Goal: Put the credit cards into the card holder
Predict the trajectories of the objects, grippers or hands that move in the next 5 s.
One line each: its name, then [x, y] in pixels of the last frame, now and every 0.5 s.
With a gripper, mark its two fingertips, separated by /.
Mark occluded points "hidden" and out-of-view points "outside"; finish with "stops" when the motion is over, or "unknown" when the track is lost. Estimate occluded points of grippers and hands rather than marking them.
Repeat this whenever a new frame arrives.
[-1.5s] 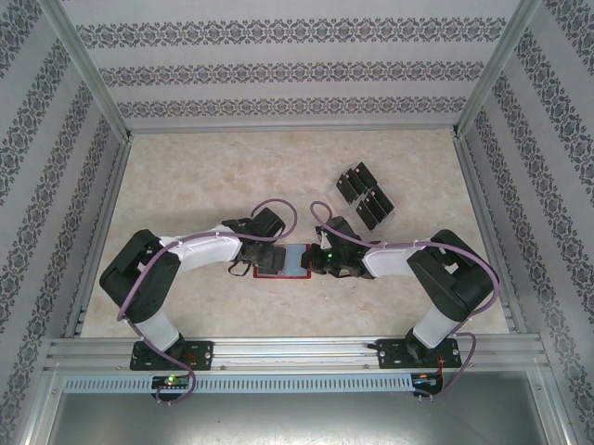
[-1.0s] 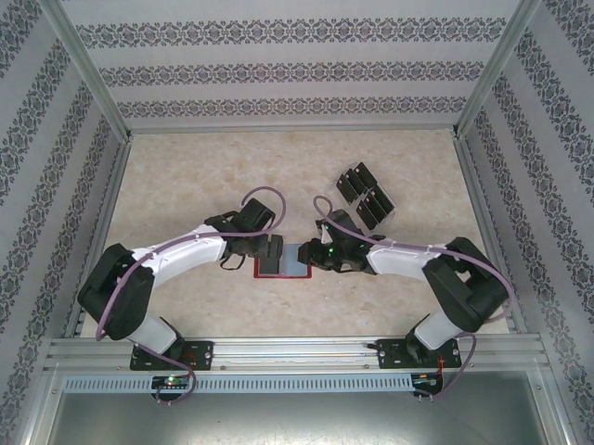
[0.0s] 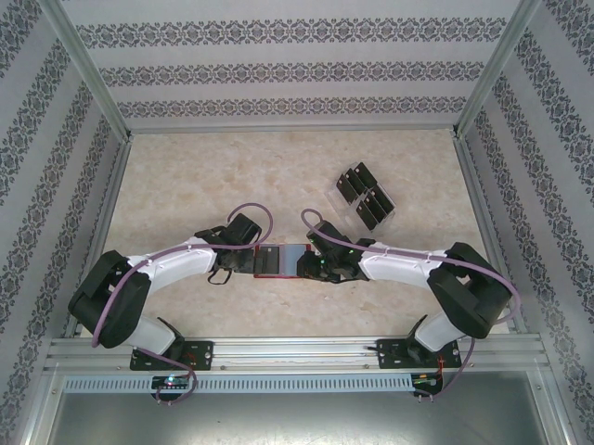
black credit card: [367, 216] [367, 216] [367, 216] [367, 216] [367, 216] [365, 216] [364, 215] [362, 214] [359, 212] [357, 209] [345, 208]
robot's left gripper: [227, 260]/[259, 263] [228, 260]/[260, 263] [226, 257]/[258, 258] [222, 249]/[254, 246] [220, 250]/[251, 245] [222, 251]/[254, 248] [234, 255]/[265, 255] stops
robot's right gripper: [300, 271]/[308, 272] [301, 272]/[304, 273] [295, 265]/[296, 265] [271, 261]/[272, 261] [255, 265]/[267, 266] [286, 234]/[297, 235] [356, 217]/[370, 217] [363, 213]/[374, 210] [366, 215]/[371, 214] [368, 214]/[368, 214] [355, 196]/[355, 196]

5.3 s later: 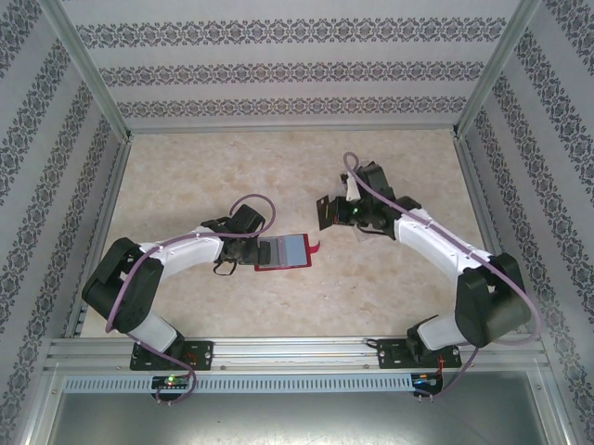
black credit card: [326, 212] [294, 239] [292, 242] [290, 244] [288, 247] [287, 248] [286, 249] [282, 250] [278, 251] stops
robot's left gripper: [231, 255]/[262, 256] [228, 257]/[260, 258] [228, 257]/[260, 259] [228, 258]/[259, 259] [228, 258]/[259, 259] [228, 258]/[259, 259] [228, 258]/[259, 259] [228, 258]/[259, 259] [228, 258]/[259, 259] [226, 258]/[258, 260] [240, 240]/[272, 242]
robot's right gripper: [328, 212]/[329, 212] [299, 238]/[299, 238] [294, 244]/[294, 244] [292, 246]/[292, 247] [291, 249]/[291, 249] [291, 250]/[291, 251] [289, 252]/[289, 252] [287, 252]/[287, 252] [281, 249]/[285, 251] [294, 249]/[299, 252] [297, 255]/[299, 255]

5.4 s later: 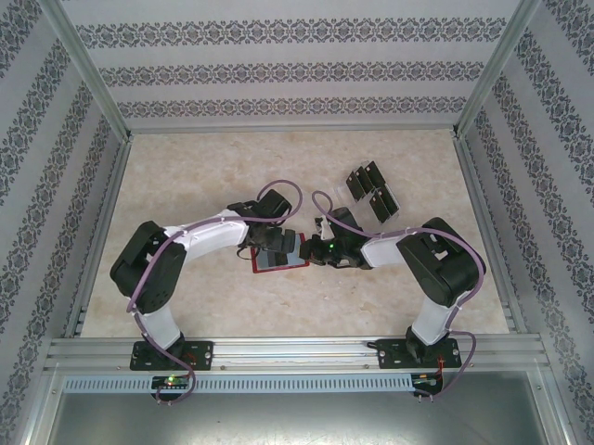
robot's left gripper: [255, 241]/[286, 245] [257, 244]/[288, 249] [251, 247]/[282, 252] [244, 249]/[275, 253] [241, 248]/[272, 252] [239, 239]/[271, 240] [227, 259]/[259, 261] stops
robot's right gripper: [298, 255]/[299, 255] [299, 255]/[299, 255] [299, 255]/[300, 255] [299, 255]/[300, 255] [300, 254]/[300, 254] [300, 252]/[303, 254] [296, 247]/[306, 248] [293, 255]/[303, 255] [287, 256]/[297, 256] [278, 254]/[288, 255] [272, 250]/[282, 252]

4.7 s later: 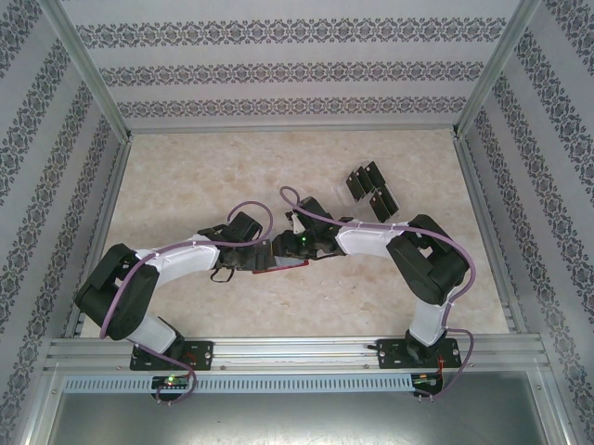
black credit card: [266, 254] [264, 254] [260, 254] [255, 252] [253, 251] hidden hidden hidden hidden hidden hidden
robot's left gripper: [229, 260]/[261, 261] [228, 257]/[260, 257] [220, 249]/[253, 244] [218, 247]/[250, 241] [208, 242]/[241, 235] [200, 236]/[233, 227] [216, 239]/[249, 233] [225, 246]/[257, 247] [225, 250]/[256, 250] stops
robot's right gripper: [274, 252]/[284, 253] [271, 250]/[281, 251] [265, 254]/[275, 256] [252, 253]/[262, 254] [237, 252]/[247, 253] [220, 239]/[230, 239] [273, 209]/[284, 211] [335, 216]/[346, 219] [352, 213]/[365, 216] [365, 205]/[379, 206] [367, 192]/[378, 192]

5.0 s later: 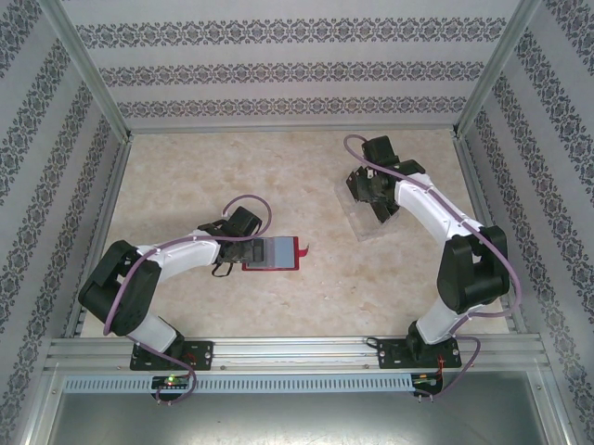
black credit card: [380, 208] [380, 208] [380, 208] [379, 208] [375, 207] [368, 205] [362, 204] [348, 203] [334, 202] [290, 242] [282, 244]
robot's right gripper: [367, 192]/[378, 192] [373, 198]/[383, 197] [375, 201]/[383, 200] [375, 203]/[385, 202] [376, 207]/[384, 205] [378, 206]/[380, 206] [374, 206]/[374, 205] [368, 192]/[368, 192] [335, 203]/[335, 203] [293, 241]/[293, 241] [285, 243]/[285, 244]

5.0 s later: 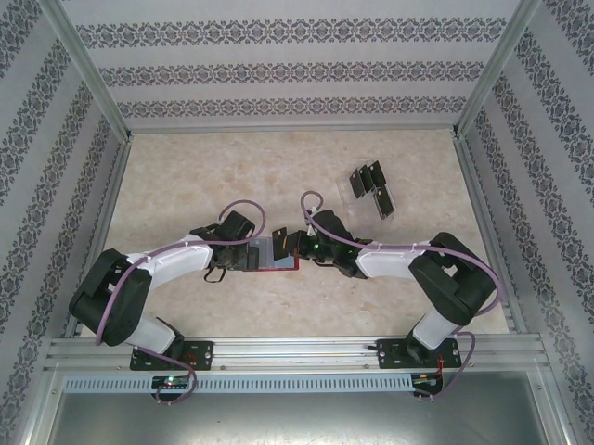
robot's right gripper: [285, 243]/[285, 244] [285, 248]/[285, 248] [281, 247]/[281, 247] [281, 250]/[281, 250] [282, 251]/[282, 251] [282, 252]/[283, 252] [282, 248]/[282, 248] [279, 252]/[279, 252] [277, 251]/[277, 251] [274, 251]/[274, 251] [279, 250]/[279, 250]

